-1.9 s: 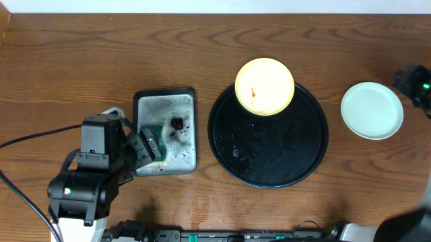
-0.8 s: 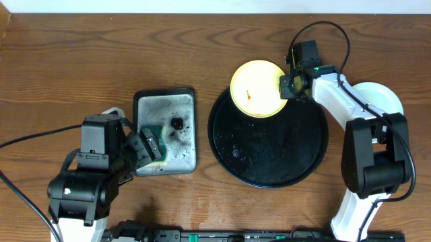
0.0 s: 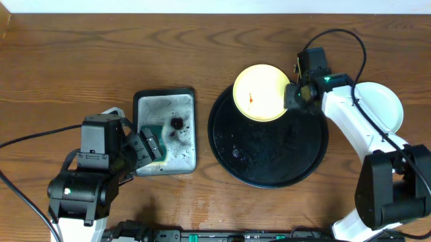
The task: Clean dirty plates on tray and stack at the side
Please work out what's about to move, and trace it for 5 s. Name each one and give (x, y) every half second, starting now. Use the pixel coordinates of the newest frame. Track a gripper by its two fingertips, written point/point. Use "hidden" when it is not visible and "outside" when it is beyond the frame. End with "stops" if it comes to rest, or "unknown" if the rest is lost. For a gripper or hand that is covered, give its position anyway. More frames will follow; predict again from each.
yellow plate: (262, 93) (262, 93) (263, 107) (264, 122) (265, 130) stops
green and yellow sponge: (154, 144) (154, 144) (154, 144) (154, 144) (154, 144) (154, 145) (154, 146) (155, 148) (156, 147) (167, 133) (240, 125)
robot's left gripper: (125, 151)/(155, 138) (125, 151)/(155, 138) (125, 151)/(155, 138) (125, 151)/(155, 138) (126, 152)/(156, 139) (132, 155)/(160, 144) (145, 149)/(165, 144) (155, 149)/(157, 149) (155, 145)/(157, 145) (169, 134)/(171, 134) (246, 122)/(248, 122)
robot's right gripper: (288, 95)/(302, 96) (289, 95)/(296, 95) (299, 106)/(299, 106) (289, 132)/(301, 136) (289, 118)/(301, 117) (292, 126)/(292, 126) stops

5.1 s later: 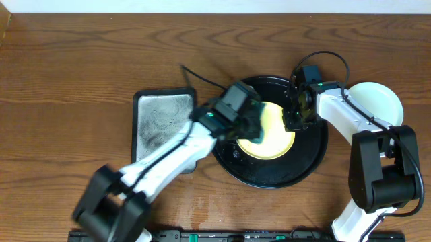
yellow plate: (265, 130) (263, 130) (253, 129) (254, 129) (255, 129) (255, 129) (254, 129) (254, 129) (254, 127) (254, 120) (194, 101)
green and yellow sponge: (255, 124) (260, 136) (234, 130) (250, 129) (257, 133) (236, 131) (216, 123) (178, 135) (159, 150) (156, 145) (156, 145)
round black tray: (268, 132) (268, 132) (258, 131) stops
robot's left gripper: (257, 128)/(259, 128) (259, 140)/(260, 140) (229, 132)/(231, 132) (255, 130)/(256, 129) (265, 140)/(267, 139) (232, 135)/(233, 134) (213, 120)/(214, 120) (164, 133)/(166, 132) (146, 148)/(165, 141) (133, 147)/(161, 135) (130, 148)/(159, 136)
robot's right gripper: (291, 127)/(291, 127) (290, 128)/(290, 128) (282, 131)/(282, 131) (284, 131)/(284, 131) (284, 131)/(284, 131) (283, 131)/(283, 131) (283, 131)/(283, 131) (283, 131)/(283, 131) (283, 131)/(283, 131) (282, 113)/(282, 113) (225, 86)/(225, 86)

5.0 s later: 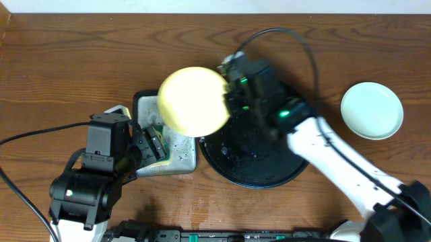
yellow plate: (194, 101) (159, 106) (158, 102) (160, 100) (165, 104) (166, 101) (166, 103) (177, 98) (176, 97) (168, 87) (166, 85)
robot's right gripper: (225, 86)/(225, 86) (185, 88)/(185, 88) (182, 87)/(182, 87) (186, 86)/(186, 86) (188, 89)/(188, 89) (191, 86)/(191, 86) (191, 86)/(191, 86) (202, 84)/(202, 84) (201, 81)/(201, 81) (191, 72)/(191, 72) (187, 72)/(187, 72)

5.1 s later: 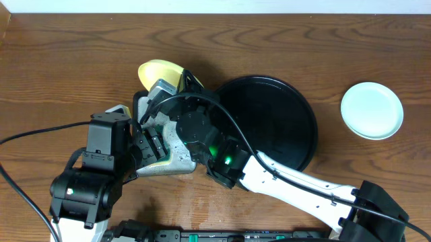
yellow plate: (166, 85) (226, 85) (285, 85) (319, 95) (352, 105) (372, 110) stops
robot's right gripper: (187, 72)/(187, 72) (229, 84)/(229, 84) (326, 85)/(326, 85) (403, 117)/(403, 117) (394, 102)/(408, 120) (294, 101)/(323, 100) (263, 136)/(291, 119) (296, 130)/(336, 109) (301, 149)/(339, 137) (297, 145)/(334, 134) (297, 145)/(333, 134)

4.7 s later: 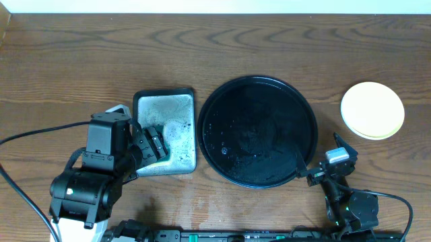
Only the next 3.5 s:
robot's left gripper: (130, 148)/(160, 136) (130, 148)/(160, 136) (118, 139)/(147, 126) (102, 136)/(130, 128) (115, 136)/(140, 130) (119, 140)/(144, 133) stops

